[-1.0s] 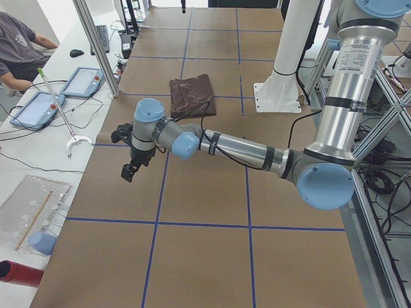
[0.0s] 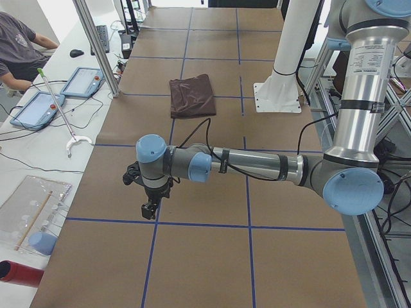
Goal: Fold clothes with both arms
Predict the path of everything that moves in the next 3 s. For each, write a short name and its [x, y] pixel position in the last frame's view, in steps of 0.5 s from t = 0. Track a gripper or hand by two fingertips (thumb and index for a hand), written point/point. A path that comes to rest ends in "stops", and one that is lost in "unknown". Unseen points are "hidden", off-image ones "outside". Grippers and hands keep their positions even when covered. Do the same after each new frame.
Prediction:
human hand on the right: [57, 45]/[59, 47] [57, 45]/[59, 47] [57, 44]/[60, 46] [40, 28]/[39, 27] [6, 7]/[2, 3] stops
robot's left gripper: [154, 217]/[167, 198] [172, 219]/[182, 198] [174, 220]/[184, 199] [174, 221]/[183, 199] [175, 221]/[180, 199] stops

